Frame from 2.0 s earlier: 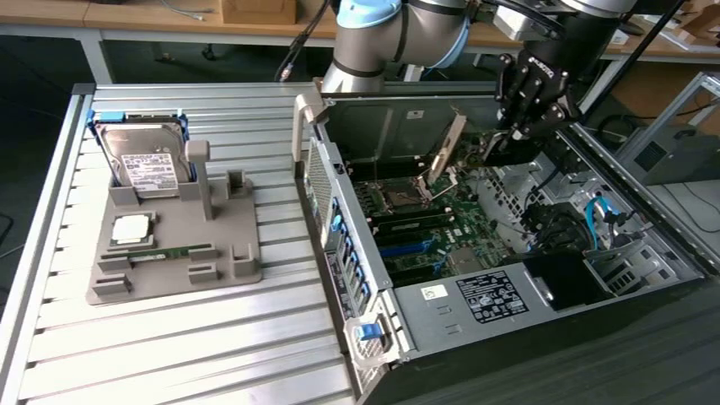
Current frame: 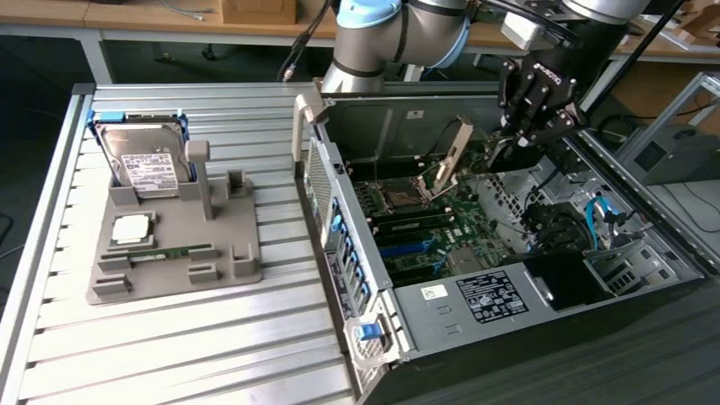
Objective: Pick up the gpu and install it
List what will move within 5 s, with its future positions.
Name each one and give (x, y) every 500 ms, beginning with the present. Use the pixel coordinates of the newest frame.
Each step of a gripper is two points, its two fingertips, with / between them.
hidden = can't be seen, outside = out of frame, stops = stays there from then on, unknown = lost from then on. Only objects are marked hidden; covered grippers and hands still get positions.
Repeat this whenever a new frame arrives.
graphics card with metal bracket: (493, 155) (493, 156) (492, 157) (491, 159) (488, 161) (486, 163) (485, 165) (484, 166) stops
gripper: (502, 144)/(510, 153) (502, 146)/(509, 154) (500, 147)/(508, 156) (498, 149)/(506, 158) (496, 151)/(503, 160) (494, 152)/(502, 161) (493, 154)/(500, 162) (491, 155)/(499, 164) stops

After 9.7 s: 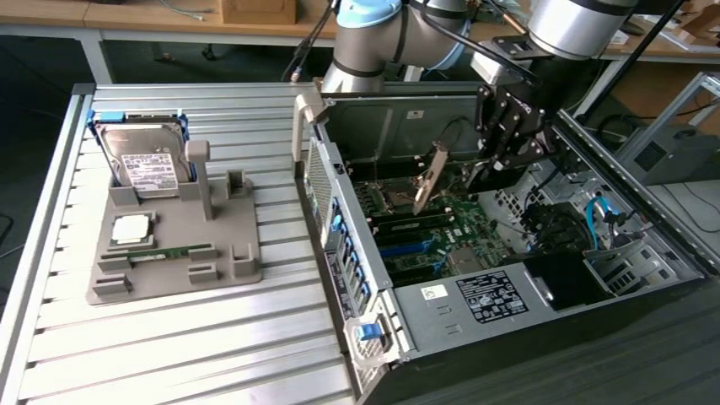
graphics card with metal bracket: (472, 178) (471, 179) (470, 179) (468, 179) (465, 180) (463, 181) (461, 181) (458, 182) stops
gripper: (480, 166)/(487, 175) (478, 166)/(485, 175) (477, 167)/(484, 176) (475, 168)/(481, 176) (472, 168)/(479, 177) (471, 168)/(477, 177) (468, 169)/(475, 178) (466, 169)/(472, 178) stops

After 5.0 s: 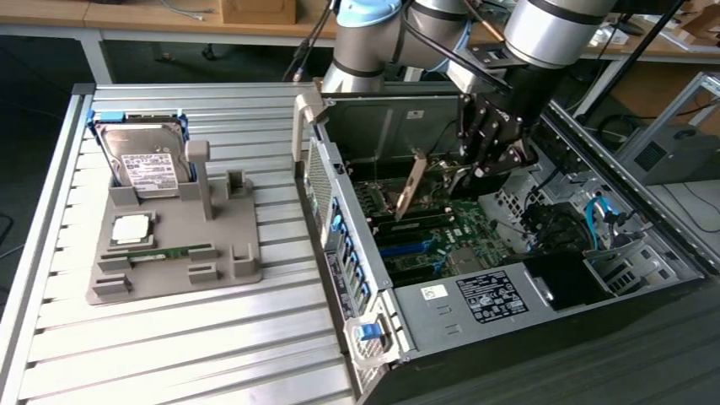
graphics card with metal bracket: (454, 185) (454, 186) (453, 187) (451, 189) (449, 191) (448, 192) (447, 193) (446, 194) stops
gripper: (462, 172)/(469, 181) (461, 174)/(468, 183) (460, 175)/(467, 184) (459, 176)/(465, 185) (457, 178)/(463, 187) (455, 180)/(462, 189) (455, 181)/(461, 190) (453, 183)/(460, 192) stops

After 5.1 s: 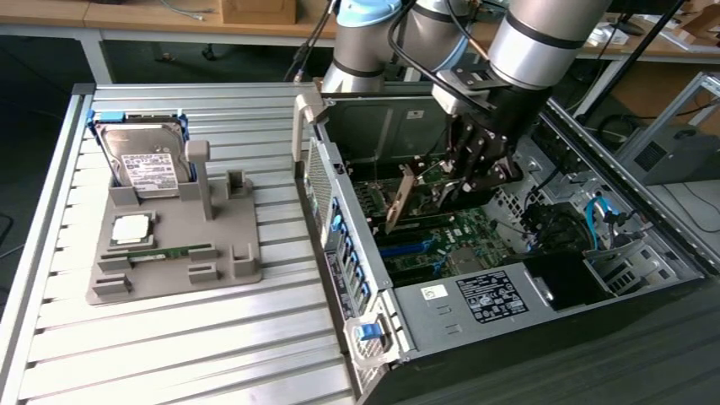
graphics card with metal bracket: (443, 199) (442, 201) (440, 204) (438, 205) (437, 206) (435, 207) (435, 208) (434, 211) stops
gripper: (451, 186)/(457, 196) (449, 188)/(456, 197) (448, 190)/(454, 199) (446, 191)/(452, 201) (445, 193)/(451, 202) (444, 194)/(449, 203) (443, 196)/(449, 205) (442, 197)/(448, 207) stops

